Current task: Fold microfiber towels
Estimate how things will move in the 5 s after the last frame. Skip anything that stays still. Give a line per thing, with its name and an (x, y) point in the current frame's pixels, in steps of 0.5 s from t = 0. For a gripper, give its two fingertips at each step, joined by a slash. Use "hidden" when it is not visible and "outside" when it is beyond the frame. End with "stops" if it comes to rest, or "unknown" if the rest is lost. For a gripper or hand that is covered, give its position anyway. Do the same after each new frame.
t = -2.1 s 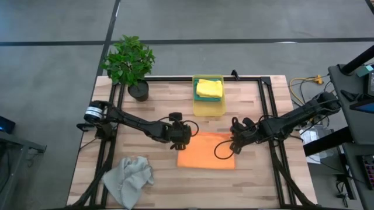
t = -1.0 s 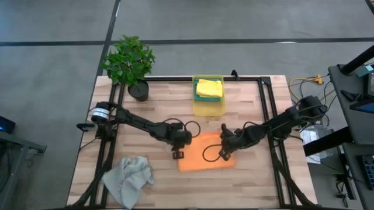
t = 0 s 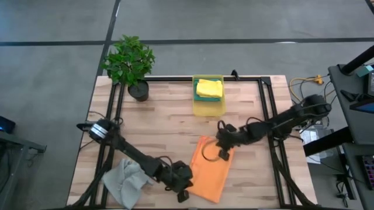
orange microfiber towel: (209, 169) (209, 169) (208, 165) (207, 160) stops
robot's left gripper: (193, 185)/(193, 185) (200, 157)/(200, 157) (202, 143)/(202, 143) (196, 137)/(196, 137) (186, 142)/(186, 142) (171, 170)/(170, 170) (184, 176)/(177, 183) (189, 178)/(181, 183) (184, 178)/(180, 180) (185, 175)/(184, 176) (188, 174)/(182, 177)
robot's right gripper: (216, 145)/(216, 145) (215, 173)/(215, 173) (210, 186)/(210, 186) (215, 174)/(215, 174) (214, 167)/(214, 167) (219, 166)/(219, 166) (224, 171)/(224, 171) (226, 178)/(226, 178) (223, 183)/(223, 183) stops

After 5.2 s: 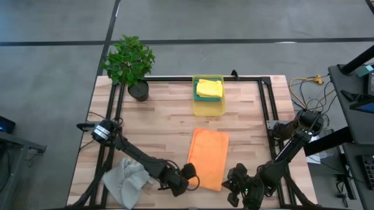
orange microfiber towel: (206, 160) (206, 160) (206, 160) (206, 160) (206, 160) (207, 161) (207, 164) (203, 170) (202, 175) (203, 174) (203, 170)
robot's left gripper: (189, 178)/(182, 181) (191, 176)/(184, 180) (190, 178)/(186, 179) (188, 178)/(187, 178) (187, 178)/(187, 178) (187, 178)/(187, 178) (185, 179)/(185, 179) (178, 191)/(178, 191) (176, 191)/(176, 191) (182, 180)/(182, 180) (186, 167)/(186, 167)
robot's right gripper: (222, 184)/(222, 184) (222, 184)/(222, 184) (220, 183)/(220, 183) (219, 189)/(219, 186) (221, 193)/(219, 186) (221, 194)/(219, 188) (217, 192)/(217, 192) (215, 199)/(215, 199) (214, 209)/(214, 209) (217, 197)/(217, 197) (221, 180)/(221, 180)

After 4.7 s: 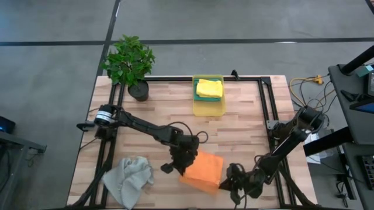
orange microfiber towel: (203, 172) (203, 169) (203, 165) (204, 163) stops
robot's left gripper: (183, 176)/(183, 176) (188, 162)/(188, 162) (190, 152)/(190, 152) (195, 146)/(195, 146) (195, 140)/(194, 143) (196, 142)/(194, 147) (197, 154)/(195, 158) (188, 156)/(188, 156) stops
robot's right gripper: (219, 189)/(219, 189) (221, 176)/(221, 176) (220, 170)/(220, 170) (223, 167)/(223, 167) (224, 166)/(225, 165) (222, 161)/(224, 159) (221, 164)/(222, 162) (215, 183)/(215, 178) (208, 193)/(206, 182) (211, 186)/(211, 175) (213, 185)/(212, 175)

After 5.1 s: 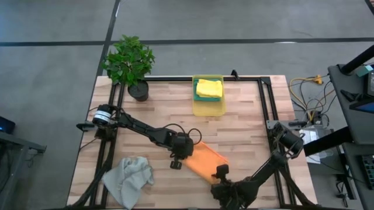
orange microfiber towel: (206, 162) (206, 162) (206, 162) (206, 162) (205, 160) (205, 159) (204, 160) (203, 162) (201, 154) (200, 144) (195, 137)
robot's left gripper: (187, 157)/(187, 157) (187, 157)/(187, 157) (187, 157)/(187, 157) (191, 155)/(191, 157) (198, 161)/(195, 169) (199, 163)/(197, 171) (198, 164)/(196, 171) (197, 167)/(197, 167) (194, 151)/(194, 151) (195, 138)/(195, 138) (197, 129)/(197, 129)
robot's right gripper: (213, 183)/(212, 173) (213, 180)/(213, 174) (213, 181)/(213, 180) (214, 181)/(214, 181) (212, 176)/(212, 176) (208, 172)/(208, 171) (207, 172)/(207, 172) (208, 171)/(208, 171) (210, 156)/(212, 152) (200, 144)/(205, 136) (195, 136)/(199, 126)

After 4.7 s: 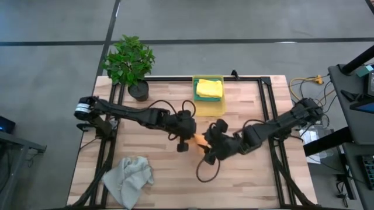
orange microfiber towel: (199, 141) (194, 135) (193, 135) (196, 134) (197, 136) (198, 141) (198, 149) stops
robot's left gripper: (197, 135)/(197, 135) (198, 128)/(198, 128) (200, 130)/(200, 130) (204, 133)/(204, 133) (201, 136)/(201, 136) (197, 139)/(197, 139) (197, 143)/(197, 143) (197, 147)/(197, 147) (197, 147)/(197, 147) (194, 148)/(194, 148) (193, 149)/(193, 149)
robot's right gripper: (198, 144)/(202, 134) (195, 135)/(199, 125) (195, 141)/(198, 130) (198, 136)/(202, 126) (209, 132)/(213, 124) (213, 128)/(217, 120) (201, 142)/(203, 133) (198, 146)/(197, 137) (197, 153)/(196, 145) (202, 154)/(201, 150) (206, 146)/(205, 145)

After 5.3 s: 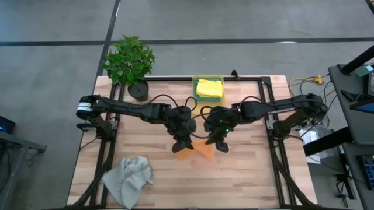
orange microfiber towel: (197, 149) (198, 147) (201, 138) (206, 122) (208, 106) (209, 95) (210, 100) (209, 104) (195, 106) (189, 116) (192, 111)
robot's left gripper: (193, 149)/(193, 149) (192, 146)/(192, 148) (190, 145)/(190, 145) (195, 114)/(195, 114) (198, 95)/(198, 95) (199, 88)/(199, 88) (202, 88)/(202, 88) (199, 98)/(199, 98) (184, 99)/(184, 99) (183, 105)/(183, 105) (181, 100)/(183, 106)
robot's right gripper: (206, 144)/(206, 144) (209, 138)/(209, 138) (212, 133)/(212, 133) (220, 109)/(220, 109) (223, 96)/(223, 96) (224, 86)/(224, 86) (220, 92)/(220, 92) (217, 100)/(217, 100) (202, 100)/(202, 100) (196, 112)/(196, 112) (205, 106)/(205, 106)

